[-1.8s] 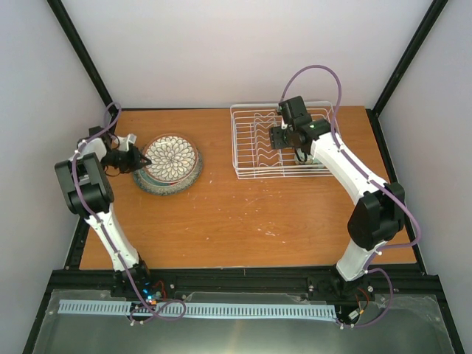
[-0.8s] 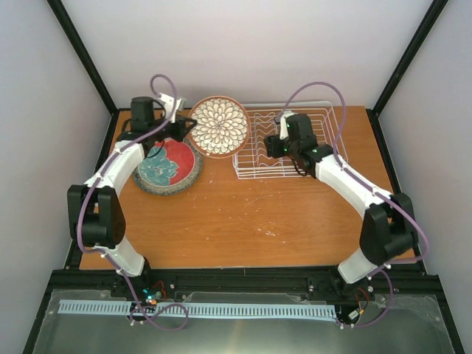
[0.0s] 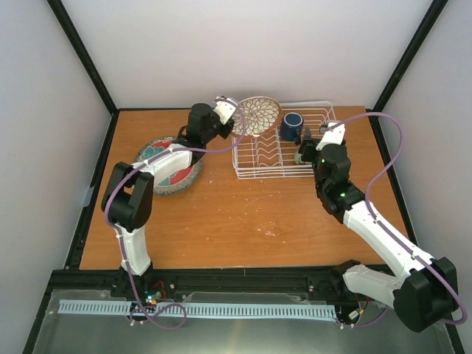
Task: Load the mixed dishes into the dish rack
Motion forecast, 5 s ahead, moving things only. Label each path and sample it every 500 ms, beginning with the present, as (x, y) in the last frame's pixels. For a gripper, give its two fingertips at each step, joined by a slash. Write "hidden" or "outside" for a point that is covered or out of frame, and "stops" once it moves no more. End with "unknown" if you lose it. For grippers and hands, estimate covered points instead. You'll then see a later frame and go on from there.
white petal-pattern plate with brown rim: (256, 117) (262, 107) (264, 108) (268, 117) stops
dark blue mug: (291, 127) (291, 127) (291, 127) (297, 126) (302, 126) stops
robot's left gripper: (233, 109)/(234, 110) (238, 90)/(239, 91) (244, 104)/(245, 105) (250, 112)/(251, 113) (245, 98)/(256, 109) (235, 91)/(252, 106) (86, 45)/(108, 45) (126, 148)/(138, 144) (129, 162)/(139, 158) (132, 169)/(141, 164) (137, 169)/(143, 166)

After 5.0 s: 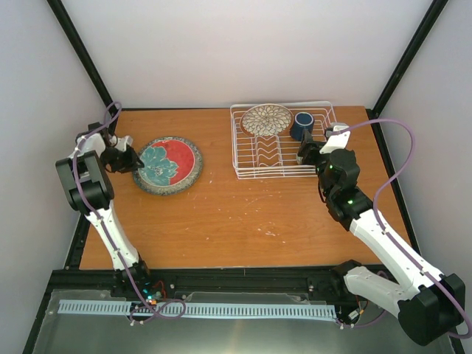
red plate with teal flower: (167, 162) (167, 162) (168, 156) (173, 152) (180, 153) (182, 153) (184, 154) (184, 156) (184, 156) (184, 156) (186, 152)
robot's left gripper: (138, 169)/(143, 166) (141, 166)/(142, 165) (137, 148)/(138, 147) (147, 148)/(148, 148) (155, 150)/(155, 149) (158, 150)/(158, 150) (159, 151)/(159, 150) (160, 153)/(160, 153) (160, 153)/(160, 152) (161, 152)/(161, 152) (163, 148)/(163, 148)
robot's right gripper: (305, 130)/(328, 132) (305, 130)/(328, 132) (301, 131)/(324, 133) (297, 133)/(319, 134) (280, 131)/(301, 130) (249, 139)/(266, 133) (212, 164)/(226, 152) (199, 150)/(213, 138) (202, 152)/(217, 142) (198, 164)/(210, 157) (204, 154)/(206, 154)

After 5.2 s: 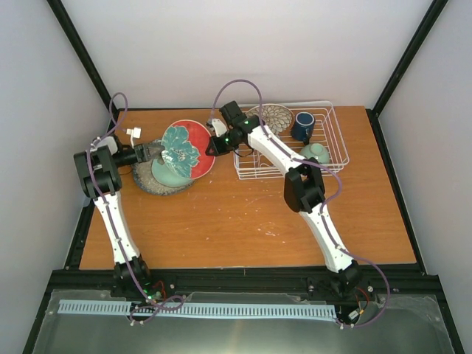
red plate with teal flower: (188, 149) (185, 149) (181, 138) (203, 122) (241, 103) (246, 102) (248, 112) (255, 121) (261, 131) (265, 136) (265, 139)
robot's left gripper: (165, 148)/(165, 148) (164, 143)/(163, 143) (145, 115)/(145, 116) (127, 78)/(132, 81) (129, 80)/(138, 84) (133, 89)/(140, 91) (136, 92)/(142, 95) (138, 97)/(144, 98) (143, 103)/(147, 104) stops
robot's right gripper: (206, 155)/(207, 154) (205, 156)/(206, 156) (198, 142)/(199, 142) (222, 132)/(223, 132) (265, 105)/(267, 104) (271, 111)/(272, 110) (275, 109)/(276, 107) (280, 116)/(280, 114) (285, 123)/(286, 121) (286, 129)/(287, 127) (285, 127)/(286, 126)

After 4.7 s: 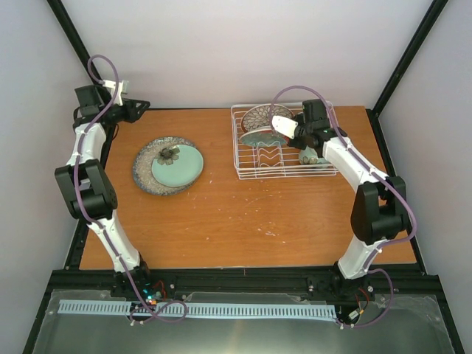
robot's left gripper: (144, 103)/(149, 104) (146, 104)/(150, 104) (144, 104)/(150, 105) (144, 104)/(150, 105) (144, 103)/(150, 104) (140, 111)/(147, 111) (140, 155)/(147, 153) (145, 164)/(152, 162) (153, 165)/(158, 163) (159, 164)/(160, 163) (160, 158)/(161, 158)
robot's right gripper: (287, 130)/(287, 128) (283, 130)/(284, 128) (280, 132)/(282, 125) (277, 124)/(283, 111) (275, 118)/(285, 103) (286, 85)/(303, 68) (278, 86)/(301, 68) (263, 100)/(283, 82) (262, 100)/(282, 82) (260, 102)/(280, 83) (258, 103)/(277, 85)

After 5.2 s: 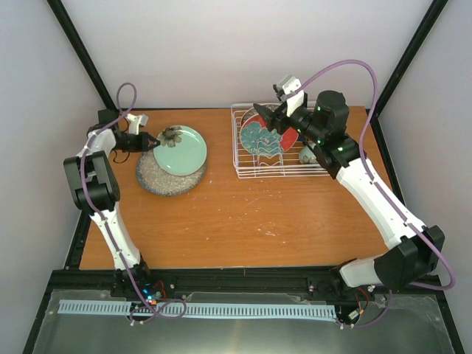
white petal-pattern plate with brown rim: (267, 119) (267, 119) (267, 119) (267, 119) (267, 119) (267, 119) (267, 119) (268, 117) (266, 110) stops
red plate with teal flower: (269, 133) (269, 133) (269, 133) (269, 133) (269, 133) (269, 133) (269, 133) (269, 129) (266, 121) stops
mint green plate with flower: (180, 150) (184, 141) (200, 121) (224, 120) (248, 126) (263, 133) (275, 142) (281, 144) (271, 139) (266, 135) (265, 134)
white wire dish rack: (288, 139) (288, 139) (288, 139) (288, 139) (288, 139) (288, 139) (288, 139) (288, 137) (285, 131) stops
robot's left gripper: (159, 144)/(160, 143) (161, 135)/(162, 135) (174, 106)/(175, 107) (210, 113)/(211, 114) (233, 121)/(234, 122) (245, 126)/(246, 127) (256, 131)/(257, 132) (263, 129)/(263, 130) (253, 125)/(253, 127) (231, 108)/(239, 116) (187, 80)/(203, 89)
robot's right gripper: (255, 105)/(273, 88) (243, 113)/(258, 96) (236, 126)/(248, 109) (285, 104)/(309, 92) (308, 103)/(335, 99) (305, 105)/(333, 100) (303, 105)/(331, 100) (300, 107)/(327, 101) (298, 108)/(324, 101) stops

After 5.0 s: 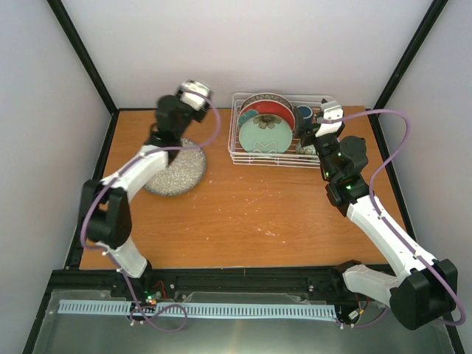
large grey speckled plate: (171, 166) (171, 166) (171, 166) (171, 166) (171, 166) (173, 166) (180, 165) (184, 165) (184, 161) stops
robot's left gripper: (194, 83)/(209, 92) (114, 107)/(124, 106) (136, 160)/(144, 156) (126, 164)/(134, 159) (132, 170)/(138, 166) (145, 165)/(148, 163) (151, 165)/(152, 164) (153, 164)/(154, 163) (152, 152)/(153, 152) stops
robot's right gripper: (296, 108)/(322, 100) (298, 107)/(325, 99) (297, 109)/(325, 100) (295, 114)/(322, 104) (292, 116)/(318, 105) (290, 117)/(315, 106) (283, 119)/(307, 108) (264, 127)/(285, 115) (247, 130)/(266, 117) (218, 157)/(230, 140) (220, 188)/(230, 173)

